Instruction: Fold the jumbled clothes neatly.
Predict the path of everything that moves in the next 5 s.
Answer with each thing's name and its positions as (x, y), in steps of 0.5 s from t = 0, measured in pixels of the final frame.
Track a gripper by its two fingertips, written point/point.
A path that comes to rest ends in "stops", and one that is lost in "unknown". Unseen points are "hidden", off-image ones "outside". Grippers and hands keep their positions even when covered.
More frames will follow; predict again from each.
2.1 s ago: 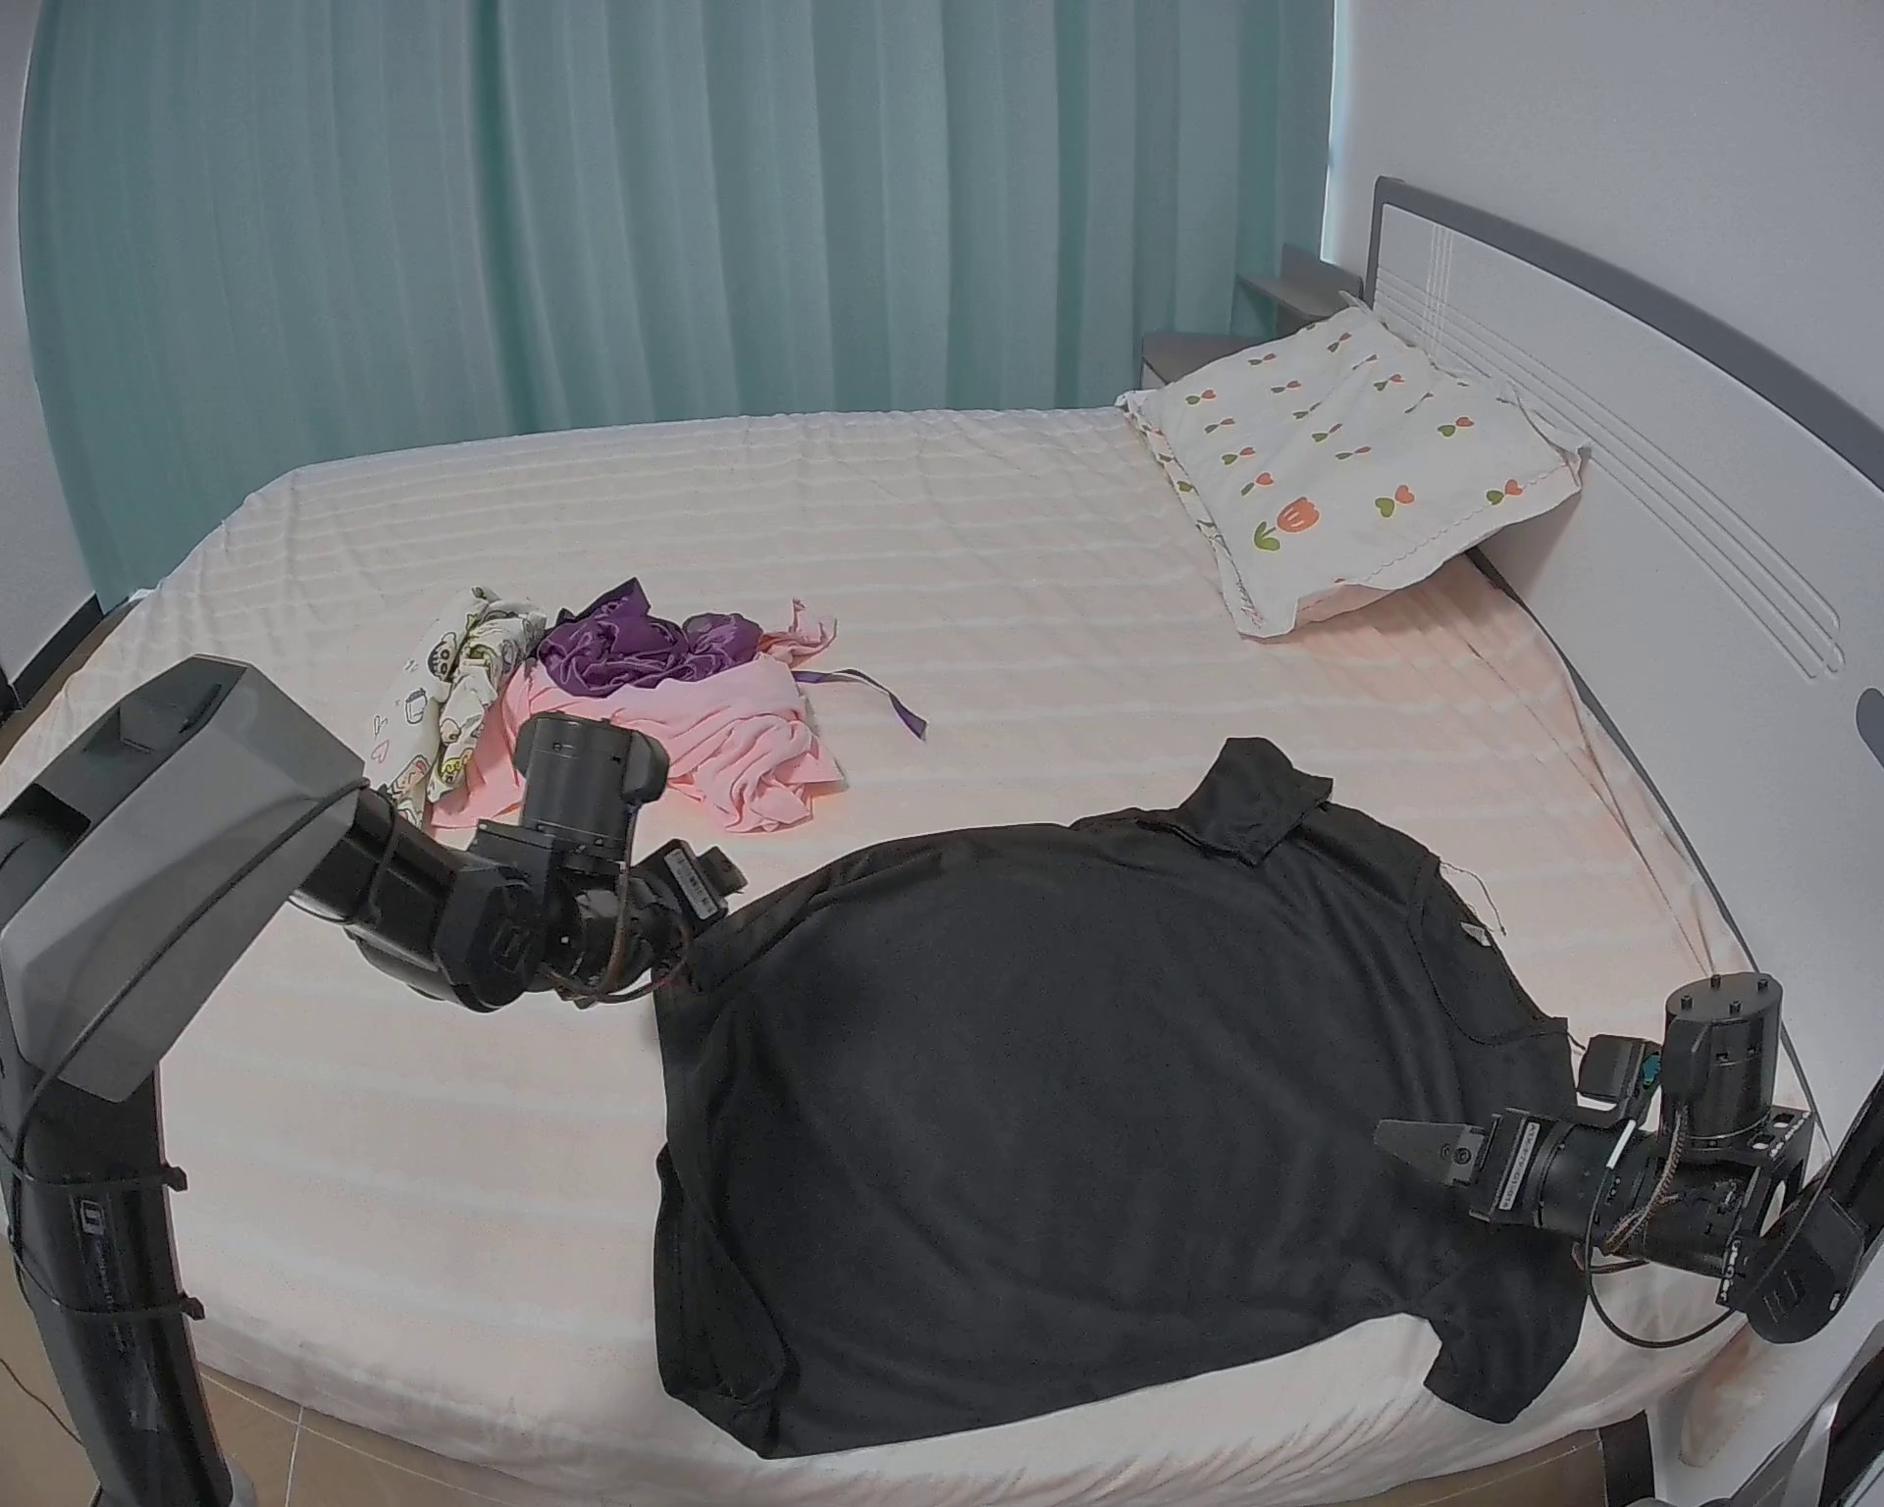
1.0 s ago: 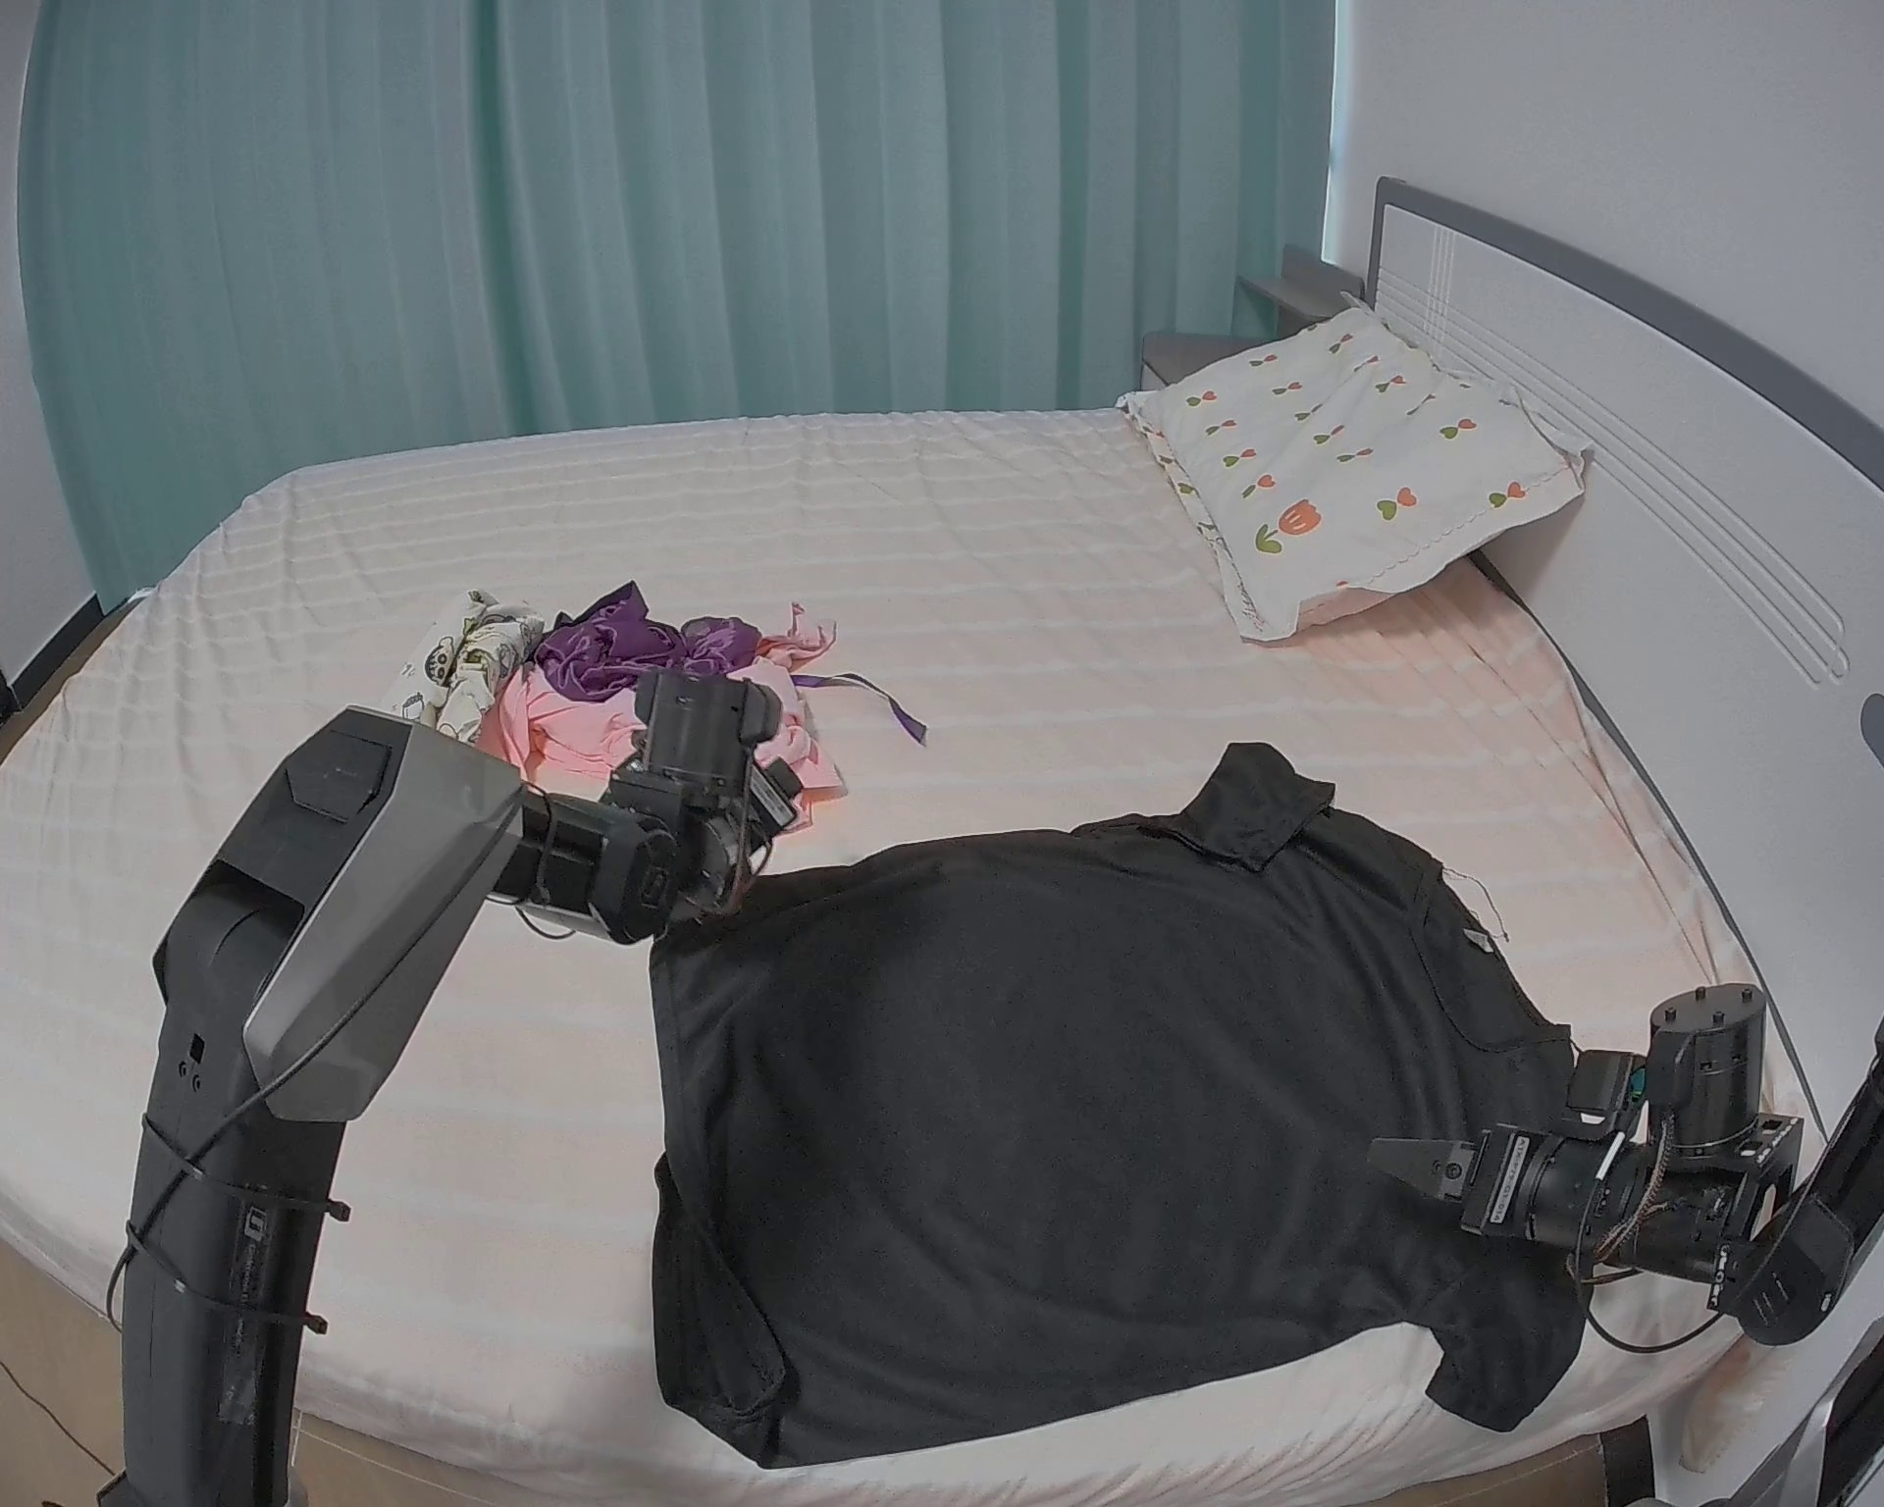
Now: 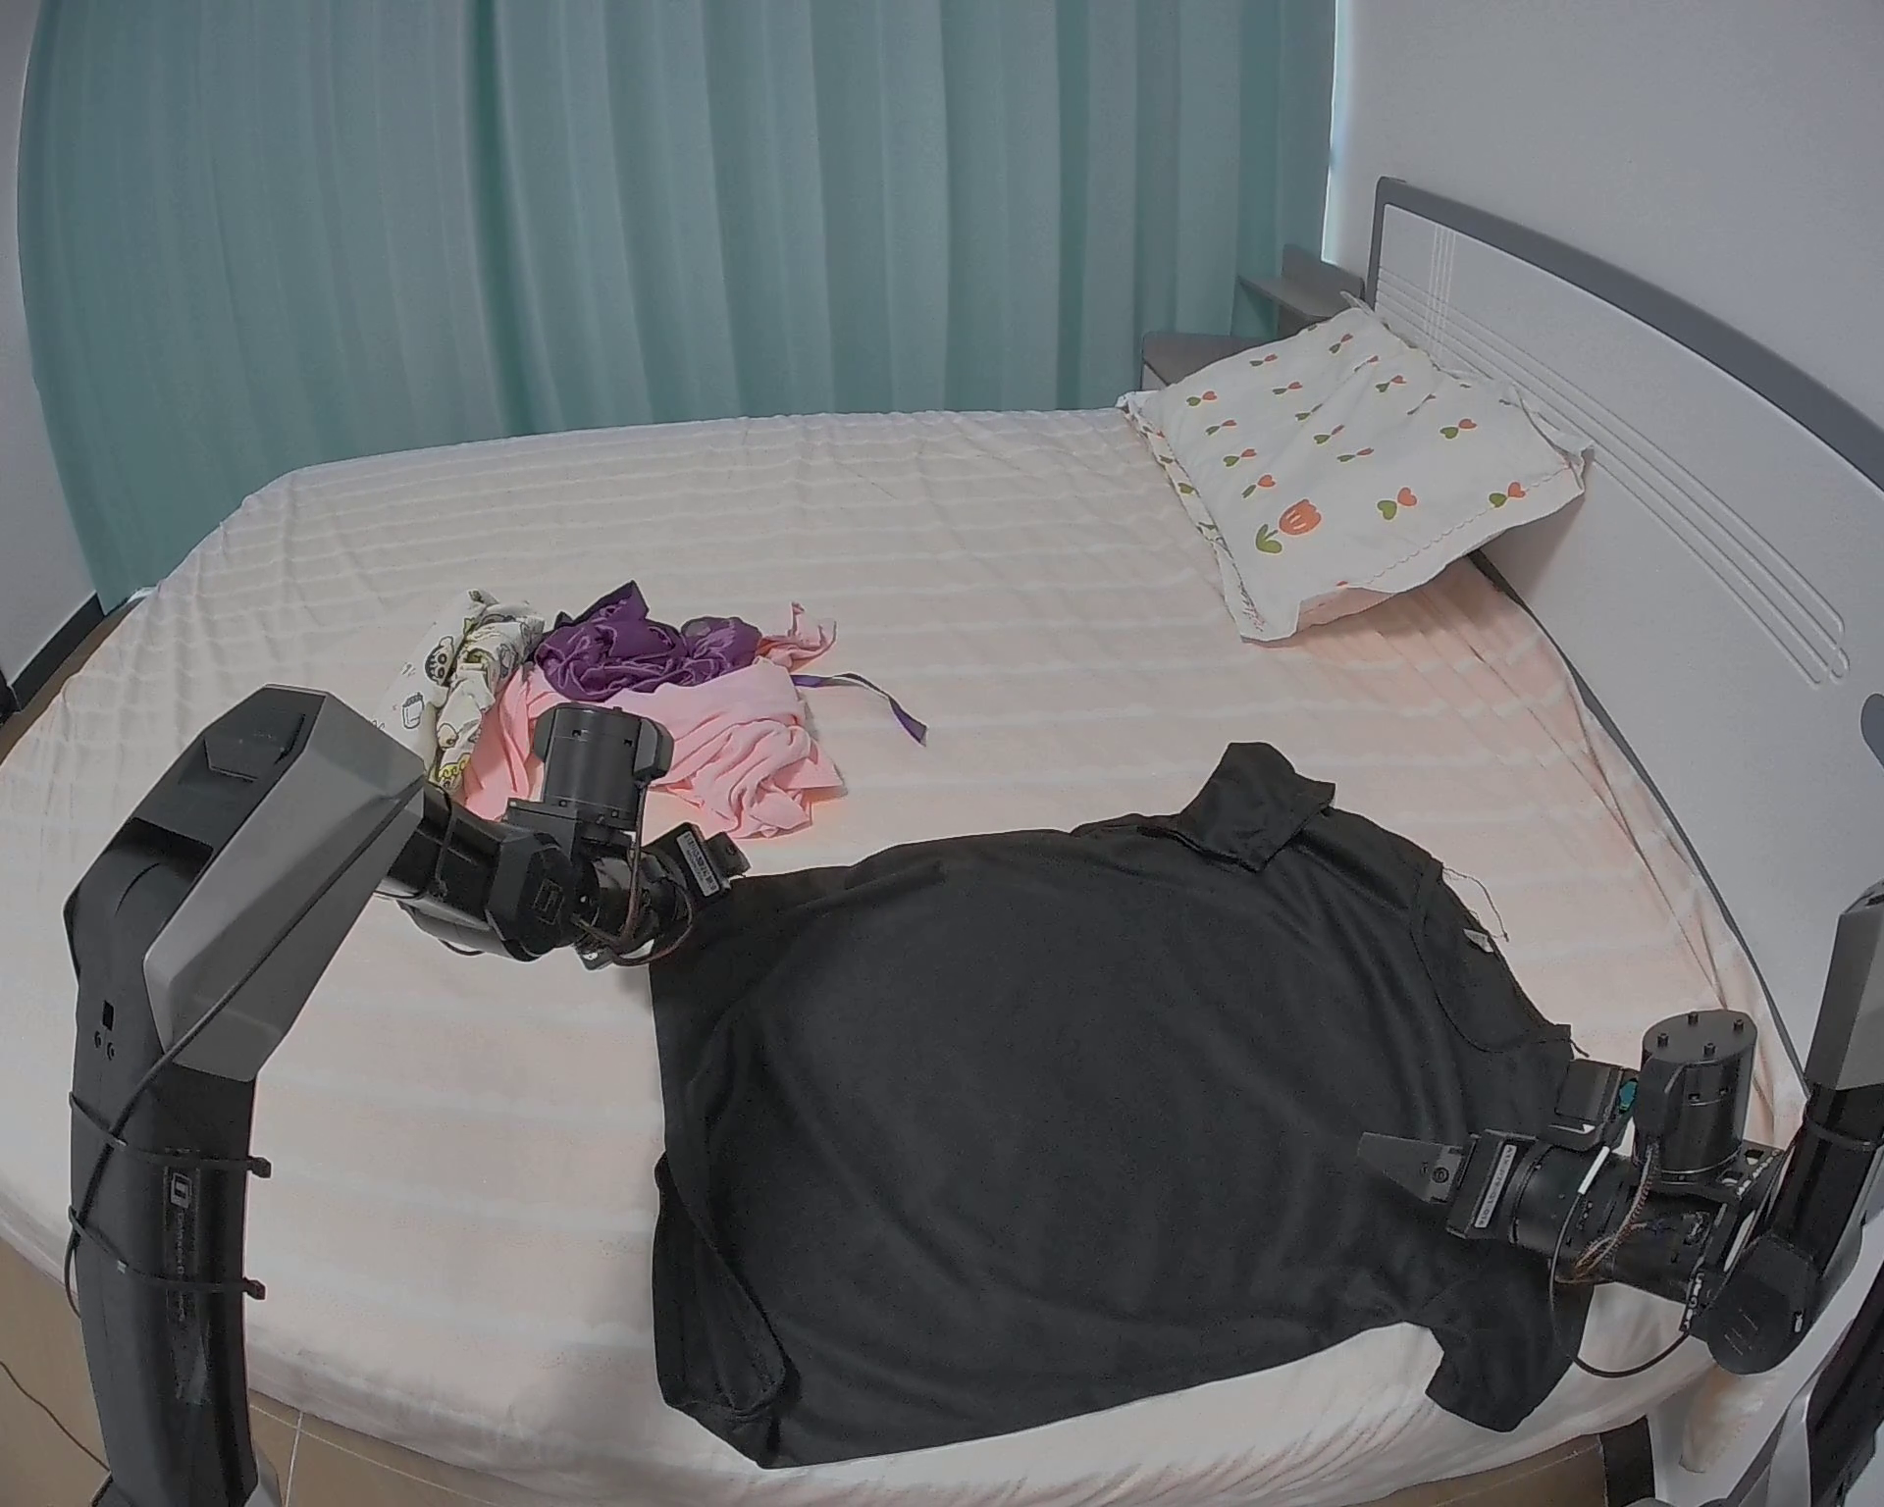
robot's left gripper: (629, 930)/(736, 868) (631, 930)/(747, 890) (674, 921)/(729, 906) (634, 826)/(640, 824) (611, 815)/(618, 812) (570, 873)/(672, 819) (604, 1010)/(720, 950) (721, 1212)/(876, 1178) (647, 1310)/(818, 1312) (641, 1306)/(812, 1308) (560, 1357)/(728, 1373)

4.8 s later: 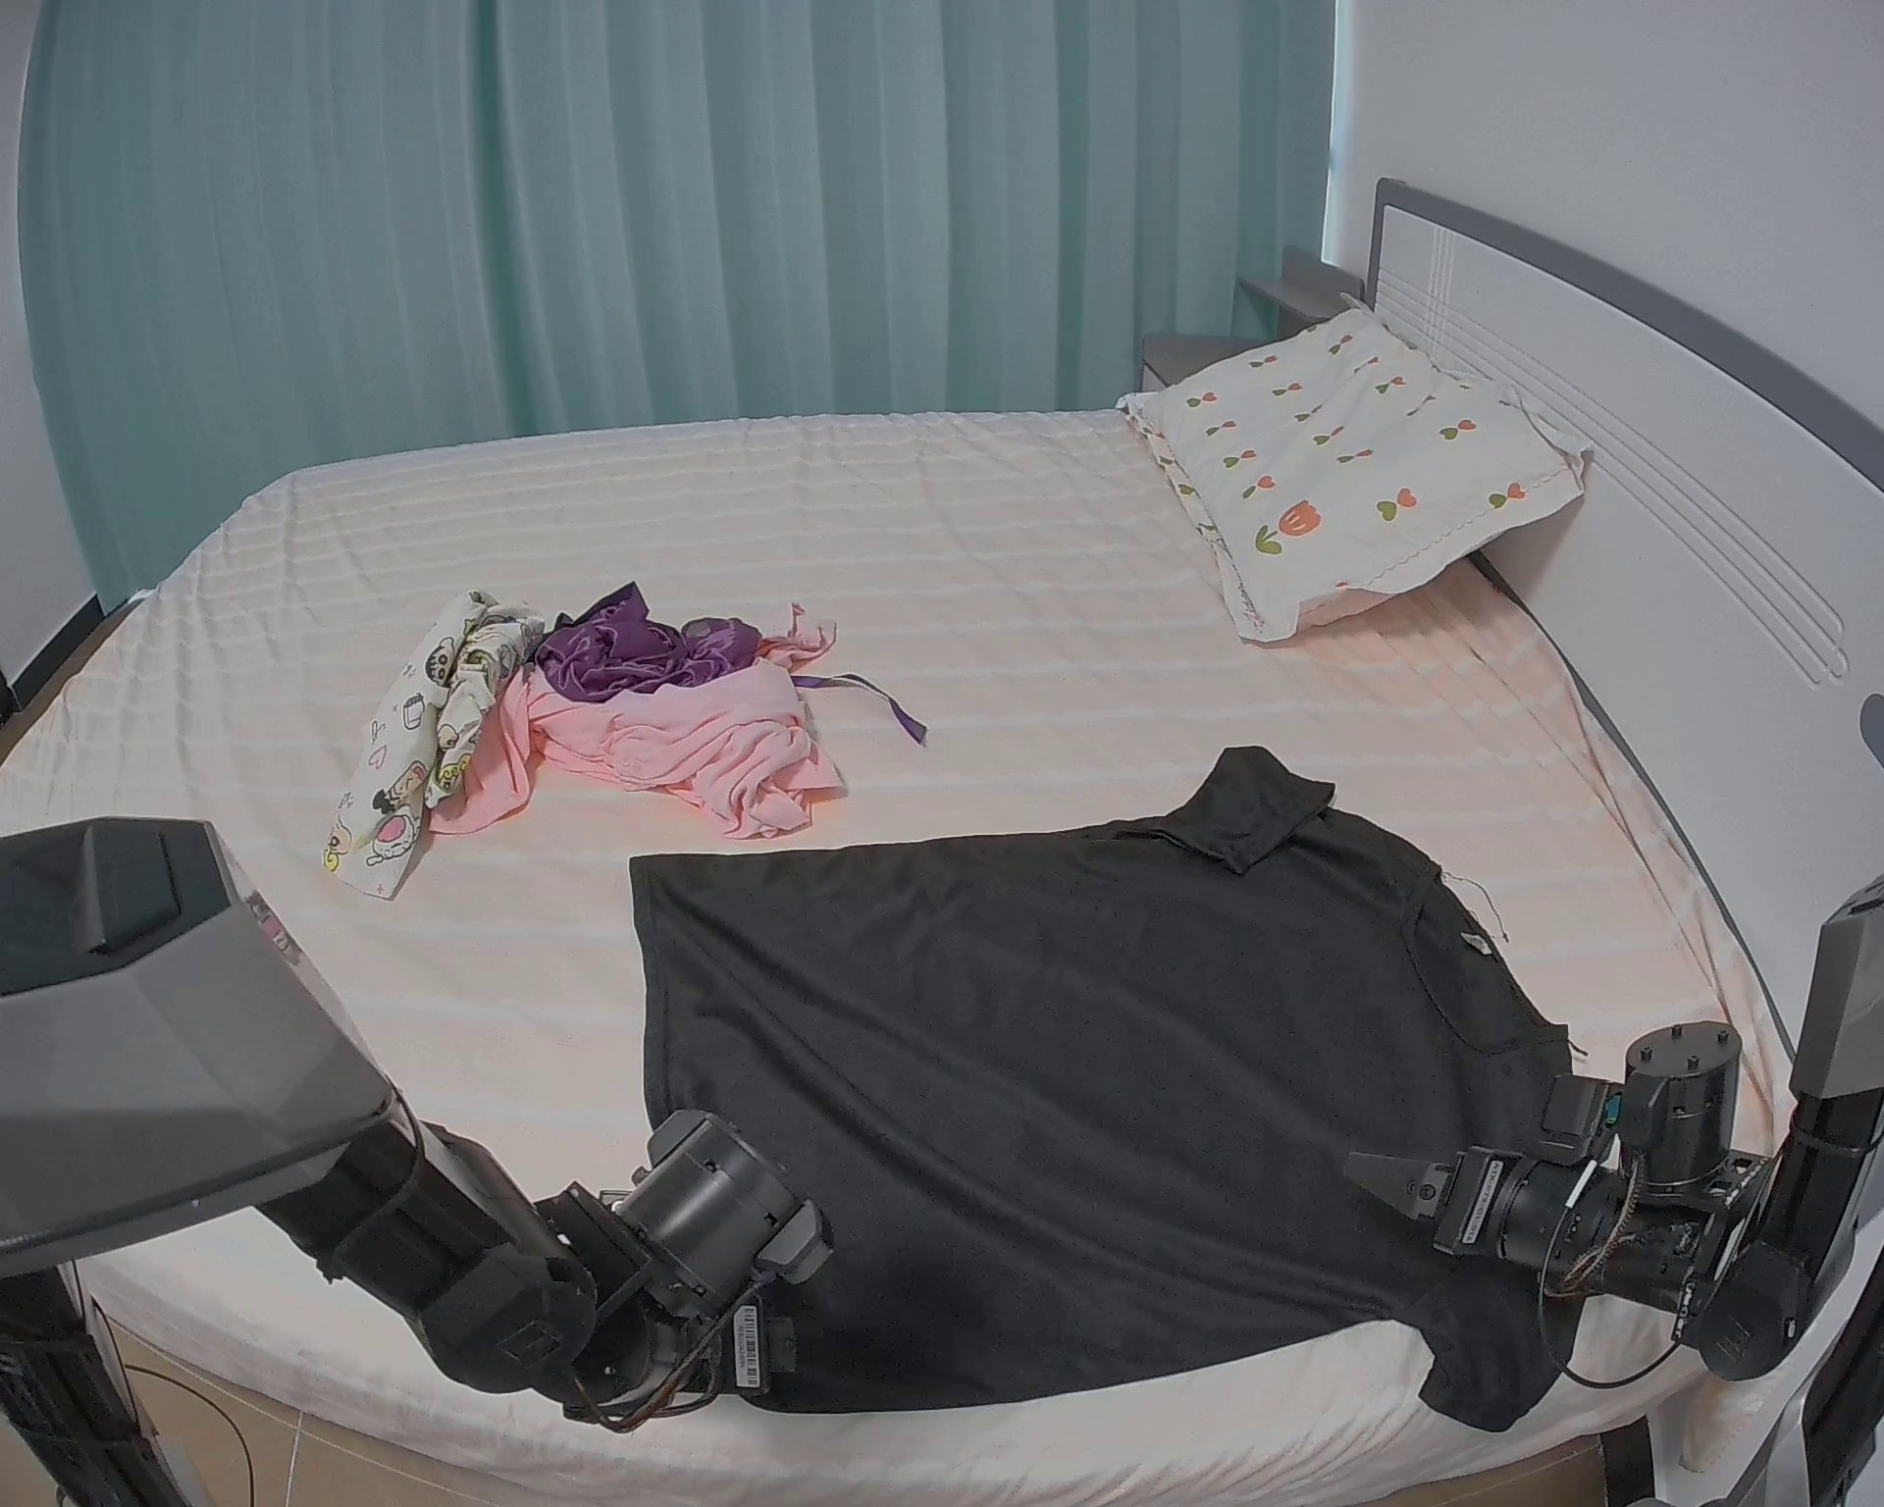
black T-shirt: (1077, 1101) (1071, 1107) (1071, 1107) (1071, 1107) (1071, 1107) (1071, 1107) (1070, 1109) (1076, 1127) (1077, 1153) stops
robot's left gripper: (607, 1332)/(775, 1341) (449, 1389)/(613, 1414) (473, 1380)/(633, 1364) (615, 1358)/(759, 1307) (630, 1415)/(776, 1380) (687, 1382)/(715, 1374) (661, 1382)/(670, 1380) (638, 1394)/(647, 1392) (583, 1423)/(592, 1421) (549, 1446)/(640, 1425) (529, 1395)/(655, 1340)
robot's right gripper: (1355, 1158)/(1455, 1172) (1355, 1159)/(1455, 1173) (1372, 1141)/(1471, 1157) (1469, 1181)/(1559, 1218) (1525, 1170)/(1606, 1217) (1520, 1224)/(1605, 1267) (1515, 1293)/(1566, 1310) (1545, 1362)/(1550, 1362) (1561, 1400)/(1566, 1400) (1531, 1412)/(1576, 1403) (1521, 1285)/(1618, 1289)

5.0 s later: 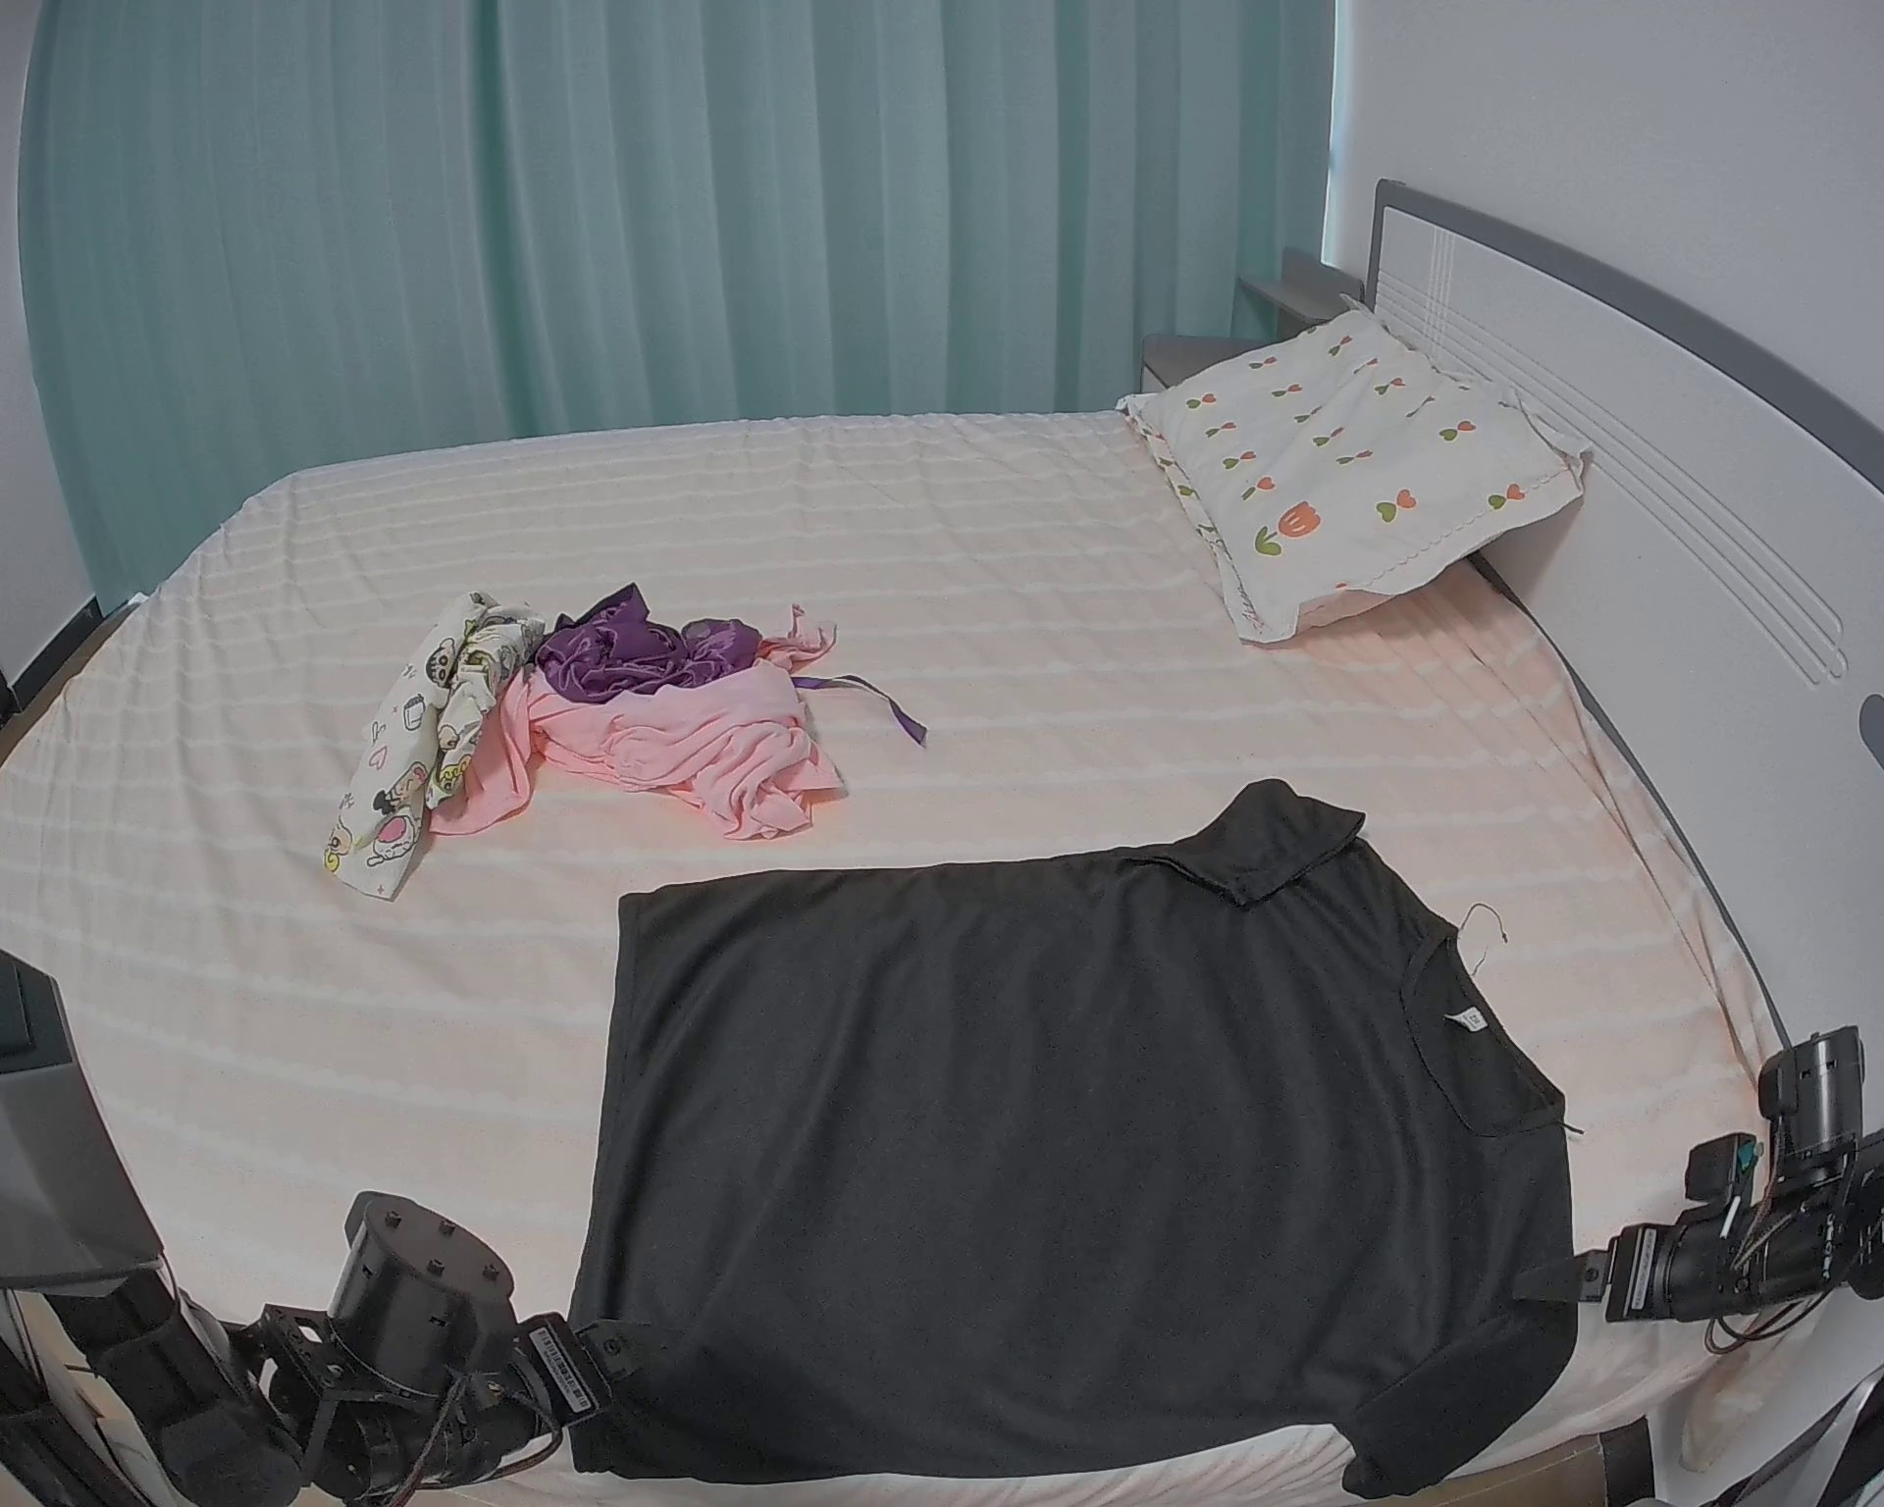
robot's left gripper: (529, 1395)/(655, 1340) (551, 1363)/(662, 1288) (566, 1359)/(665, 1271) (568, 1359)/(662, 1265) (550, 1343)/(644, 1247) stops
robot's right gripper: (1521, 1285)/(1618, 1289) (1498, 1049)/(1571, 1132) (1354, 832)/(1416, 944) (1263, 800)/(1333, 895) (1218, 824)/(1294, 905) (1203, 726)/(1273, 800) (1218, 603)/(1285, 667) (1207, 643)/(1276, 700) (1172, 724)/(1252, 773) (1197, 652)/(1262, 719) (1252, 720)/(1318, 792)

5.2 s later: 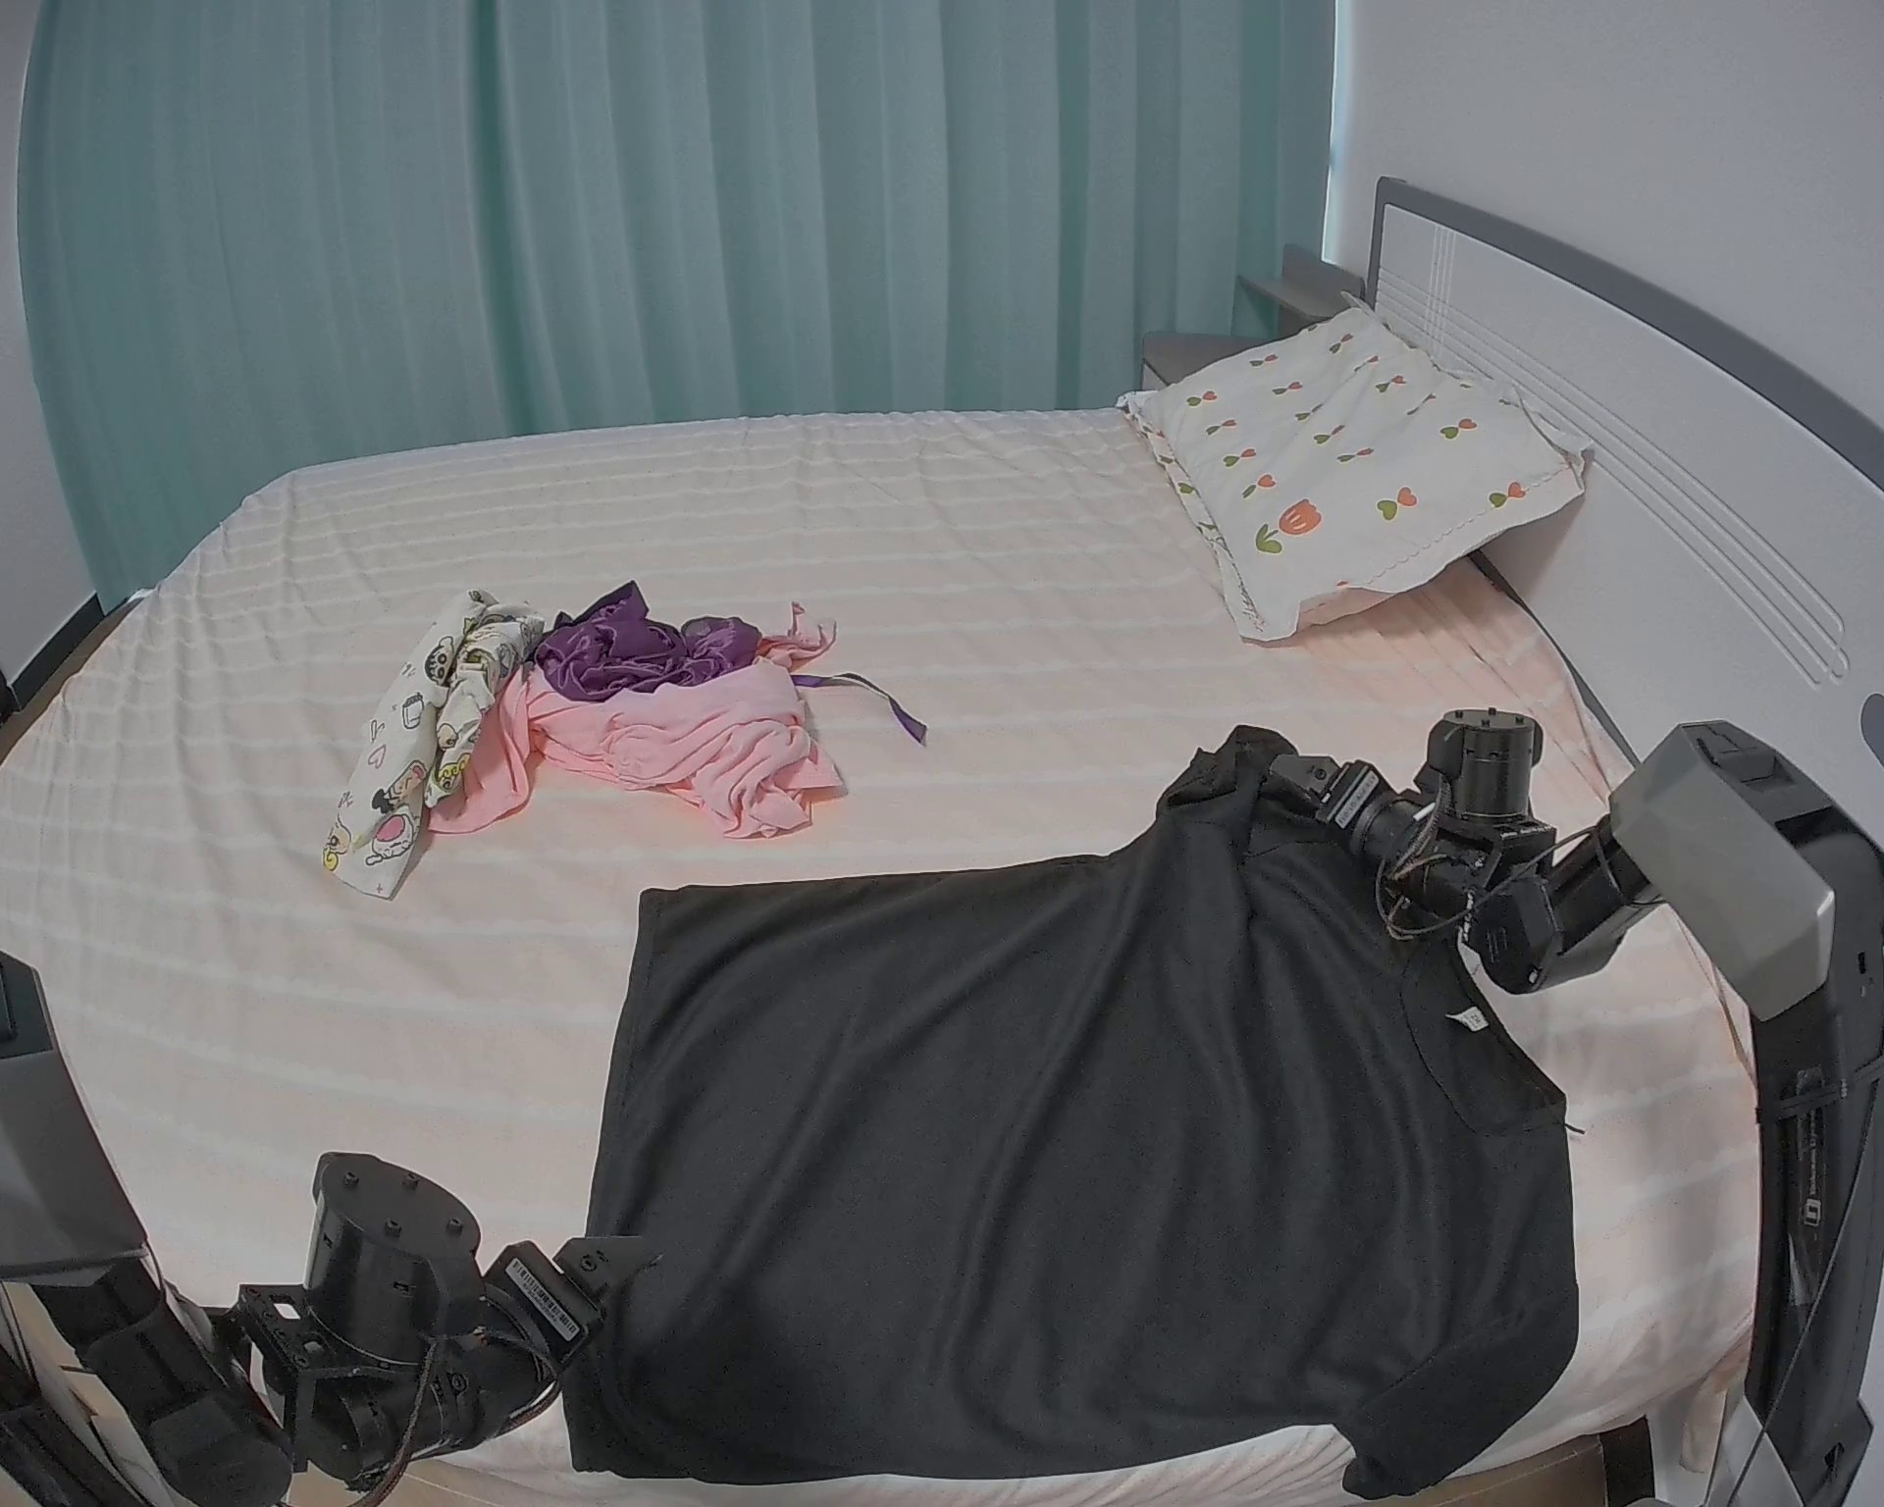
black T-shirt: (1083, 1154) (1080, 1101) (1078, 1089) (1077, 1086) (1077, 1086) (1077, 1086) (1075, 1086) (1071, 1089) (1071, 1080) (1076, 1070) (1077, 1055)
robot's left gripper: (557, 1352)/(649, 1254) (572, 1372)/(667, 1276) (573, 1446)/(689, 1372) (594, 1442)/(718, 1380) (599, 1417)/(727, 1368) (602, 1365)/(717, 1302) (640, 1349)/(659, 1337) (622, 1365)/(631, 1360) (611, 1306)/(620, 1301) (614, 1244)/(621, 1238) (605, 1236)/(612, 1229)
robot's right gripper: (1280, 767)/(1348, 842) (1373, 882)/(1441, 965) (1462, 1057)/(1518, 1145) (1468, 1069)/(1522, 1157) (1468, 1064)/(1521, 1151) (1464, 1065)/(1517, 1152) (1463, 1065)/(1514, 1153) (1460, 1089)/(1515, 1172) (1479, 1121)/(1549, 1180) (1476, 1145)/(1555, 1183) (1494, 1113)/(1498, 1115)

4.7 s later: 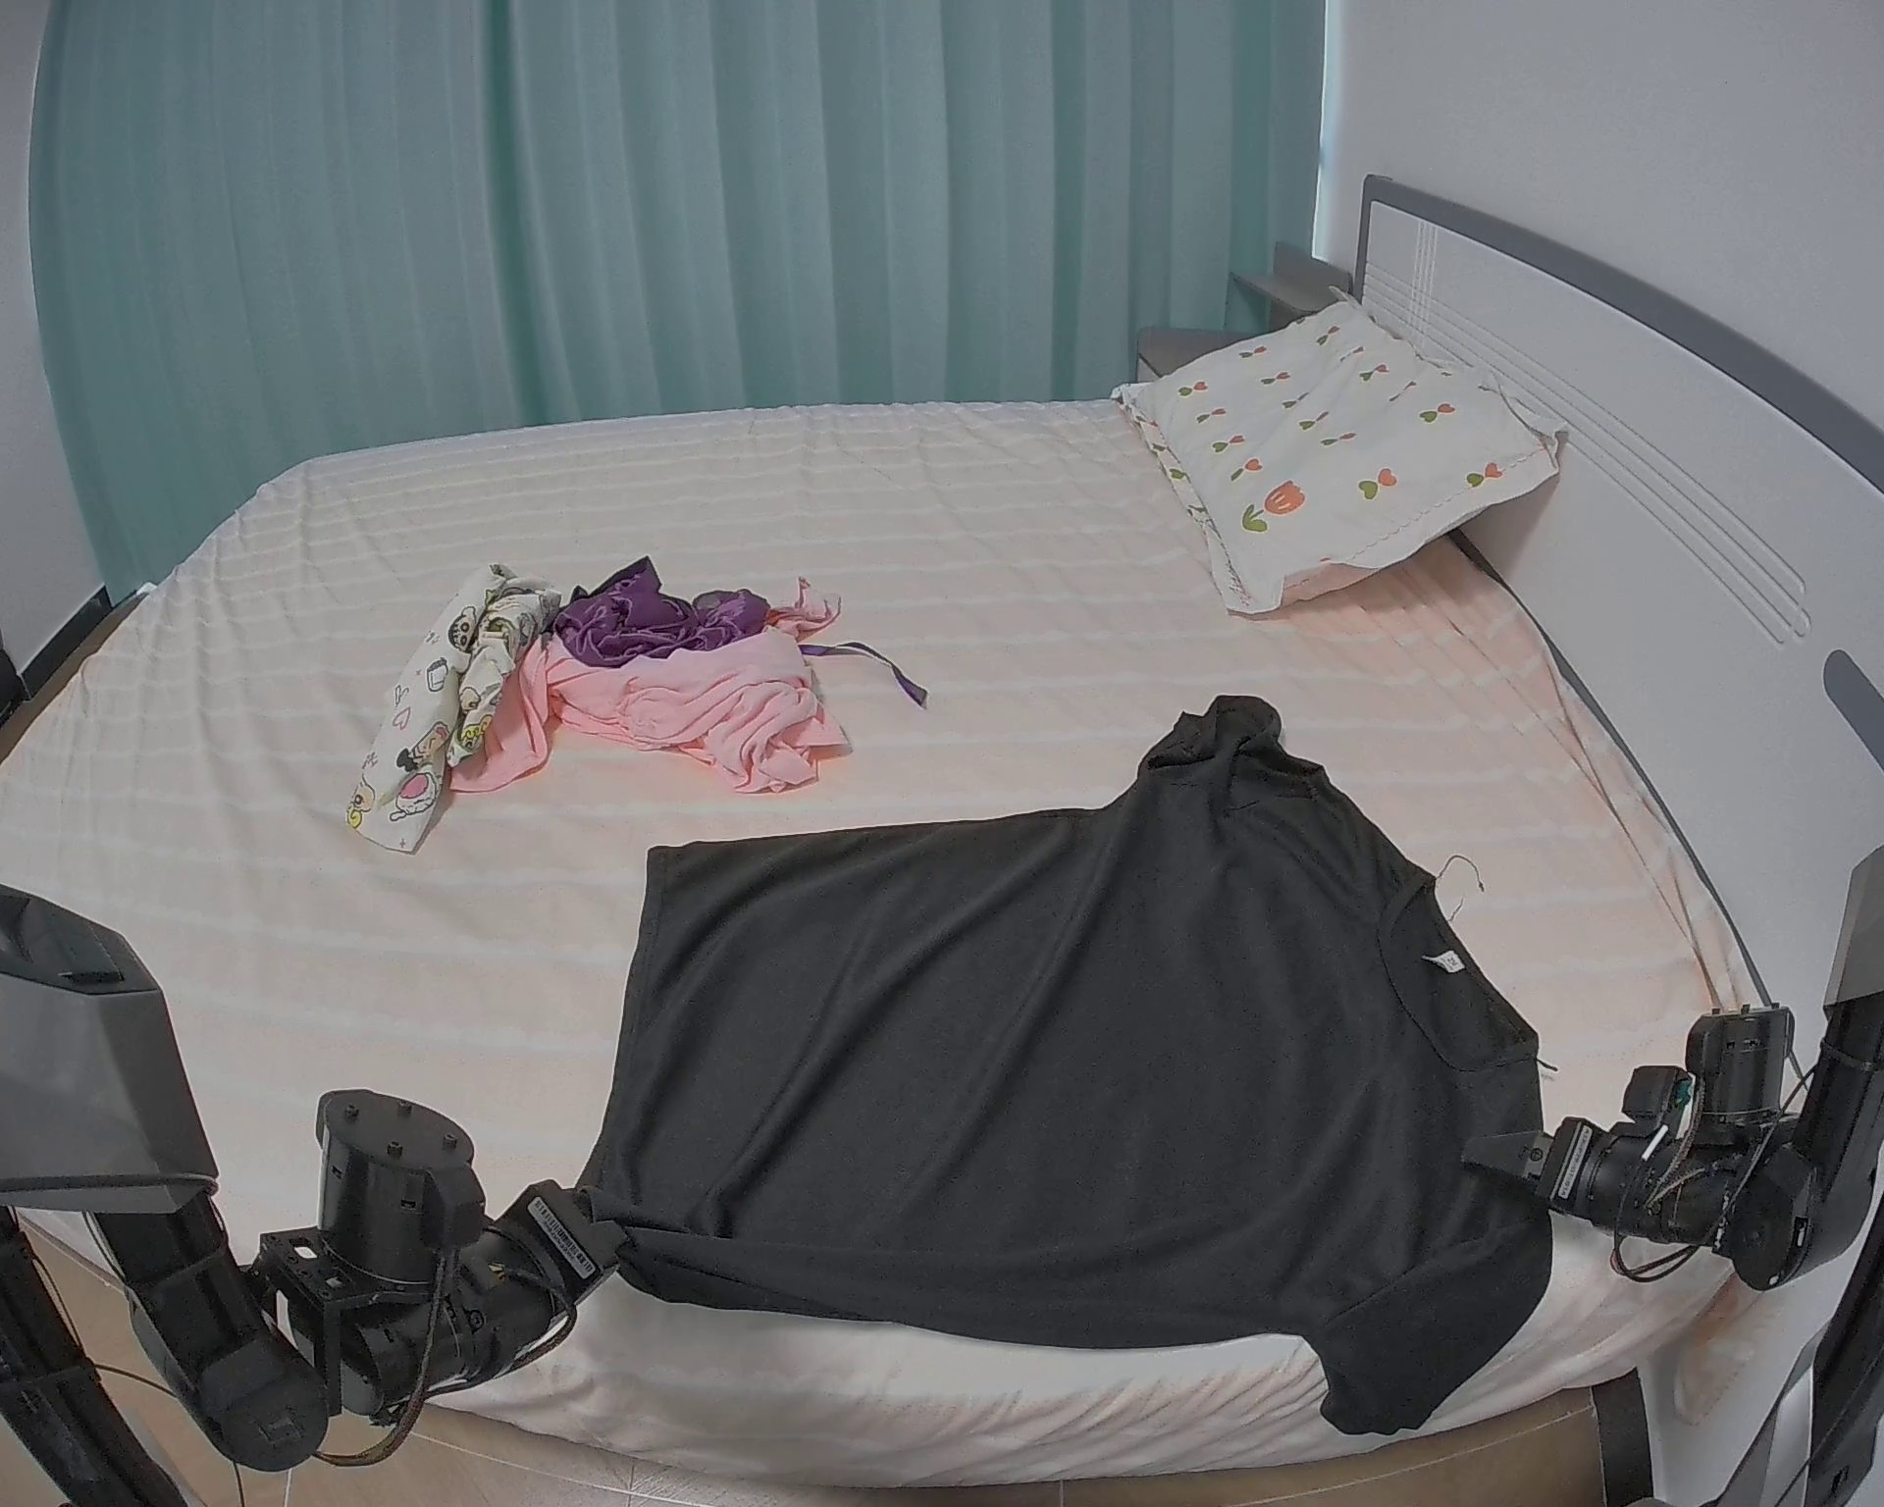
black T-shirt: (1077, 1065) (1077, 1048) (1077, 1045) (1076, 1047) (1075, 1049) (1074, 1050) (1074, 1048) (1079, 1055) (1079, 1078) (1077, 1104) (1071, 1127)
robot's left gripper: (613, 1241)/(620, 1235) (593, 1227)/(599, 1220) (607, 1240)/(613, 1233) (617, 1253)/(623, 1246) (610, 1257)/(617, 1250) (623, 1256)/(629, 1248) (623, 1251)/(629, 1243) (621, 1250)/(627, 1242) (615, 1277)/(621, 1270) (584, 1326)/(592, 1321) (540, 1340)/(548, 1335)
robot's right gripper: (1471, 1146)/(1538, 1180) (1485, 1073)/(1489, 1075) (1449, 1016)/(1506, 1066) (1528, 1045)/(1578, 1110) (1492, 1208)/(1554, 1258) (1460, 1270)/(1534, 1297) (1431, 1257)/(1498, 1283) (1481, 1294)/(1485, 1295) (1533, 1358)/(1537, 1359) (1546, 1402)/(1551, 1402) (1546, 1425)/(1551, 1425)

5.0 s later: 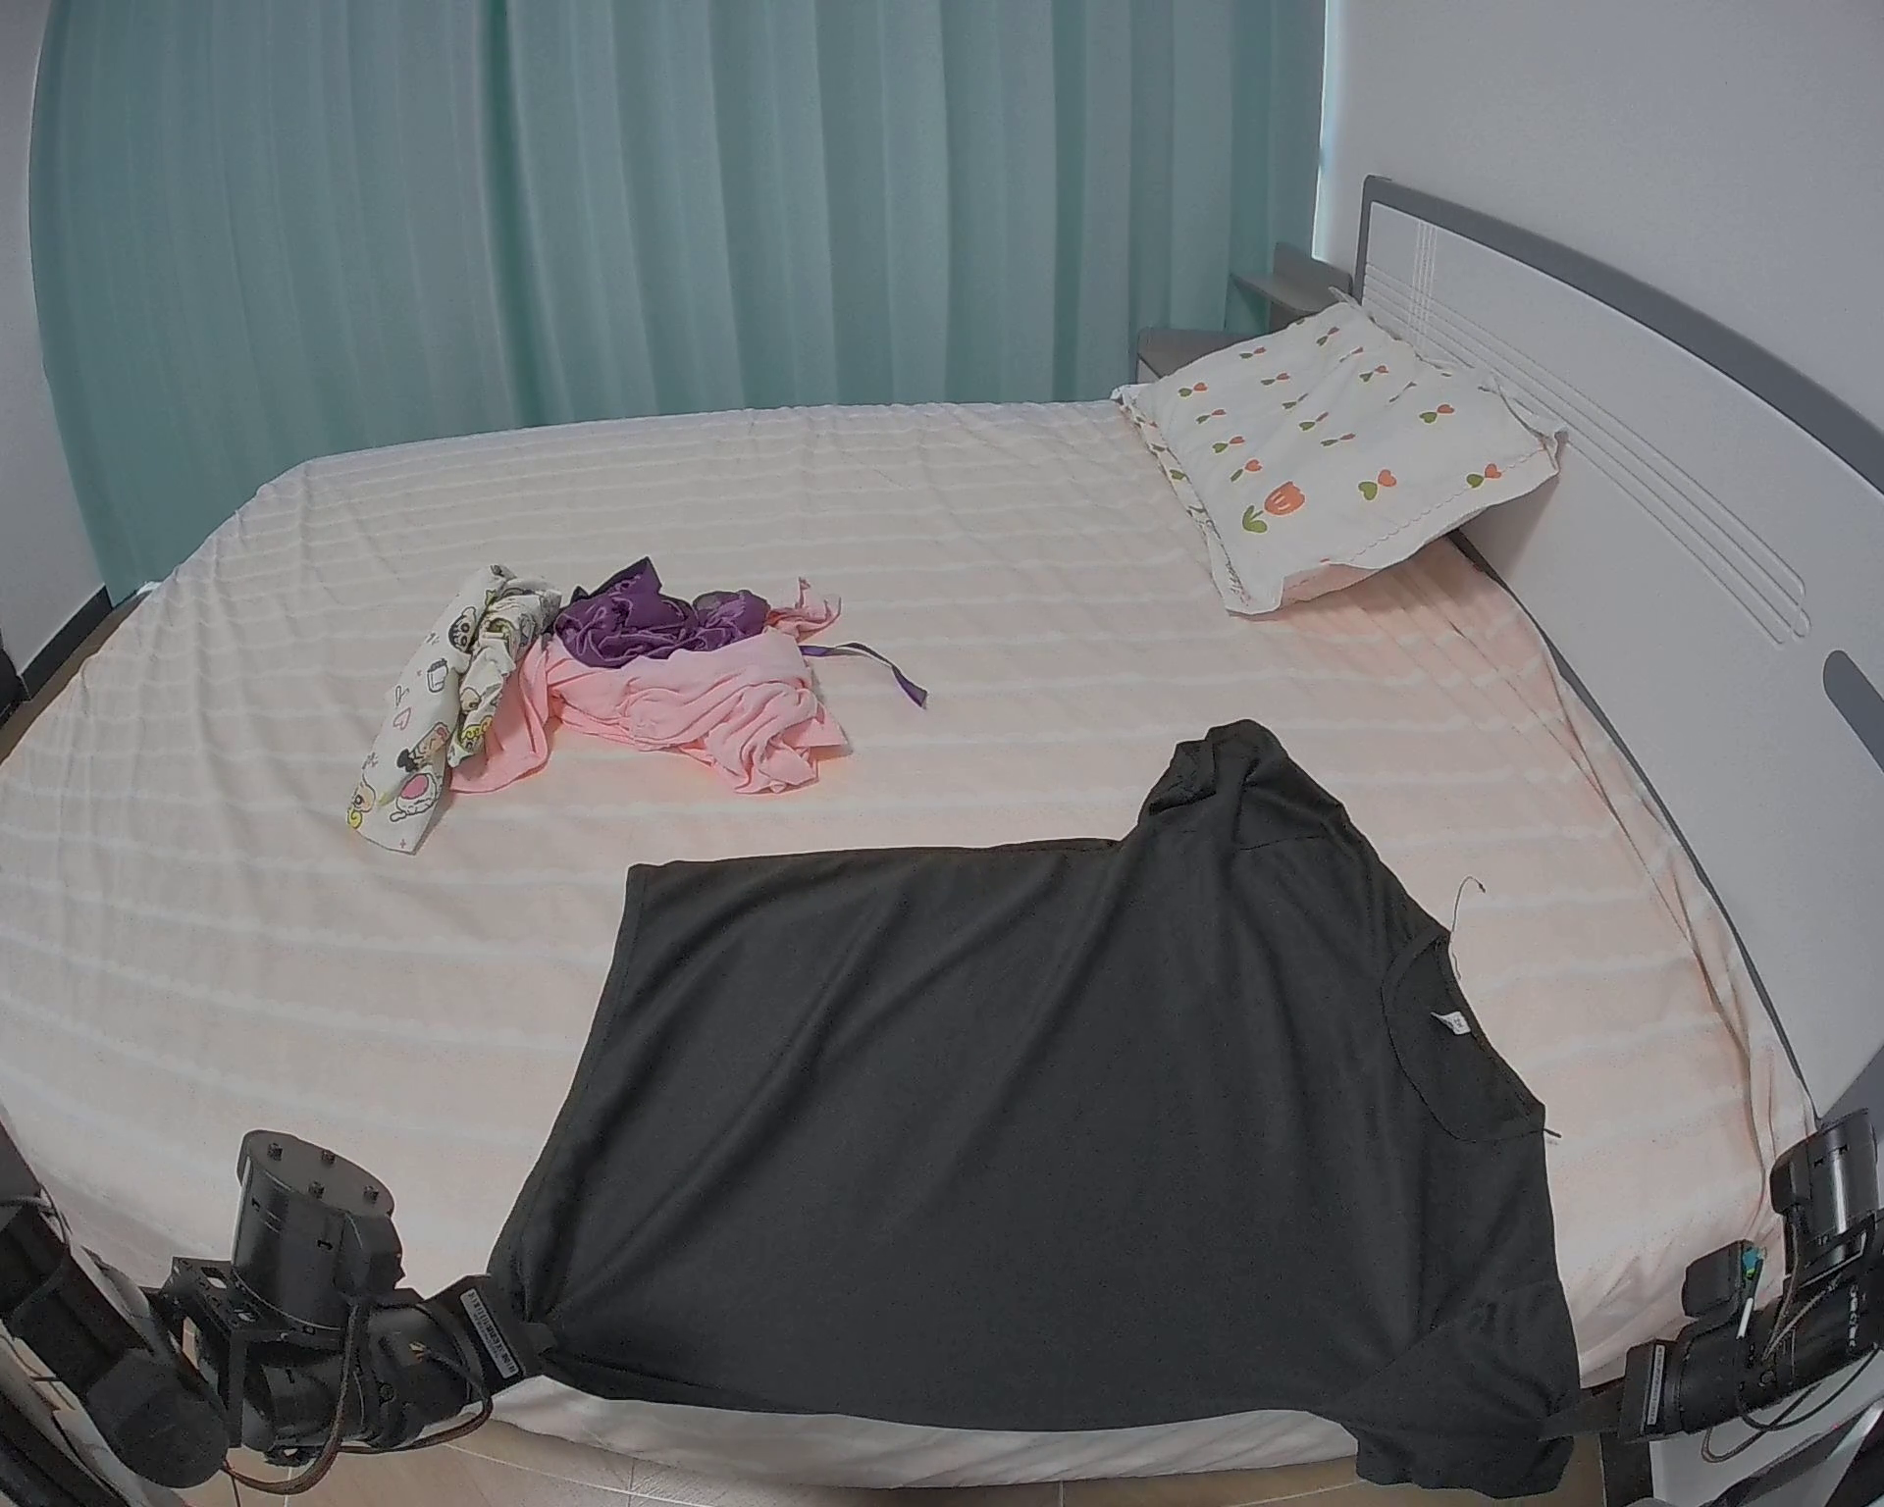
black T-shirt: (1071, 1127) (1069, 1115) (1054, 1063) (1056, 1041) (1054, 1042) (1049, 1046) (1059, 1032) stops
robot's left gripper: (540, 1340)/(548, 1335) (534, 1317)/(543, 1312) (537, 1276)/(544, 1270) (567, 1267)/(573, 1259) (536, 1277)/(542, 1268) (537, 1274)/(543, 1265) (541, 1177)/(546, 1167) (582, 1135)/(587, 1124) (602, 1089)/(606, 1079) (603, 1068)/(606, 1058) (610, 1069)/(622, 1035)
robot's right gripper: (1546, 1425)/(1551, 1425) (1559, 1336)/(1563, 1336) (1593, 1134)/(1597, 1136) (1578, 1068)/(1581, 1071) (1557, 1045)/(1560, 1048) (1558, 1054)/(1561, 1056) (1546, 986)/(1549, 988) (1488, 916)/(1492, 918) (1449, 928)/(1452, 931) (1448, 938)/(1452, 941) (1438, 945)/(1446, 953)

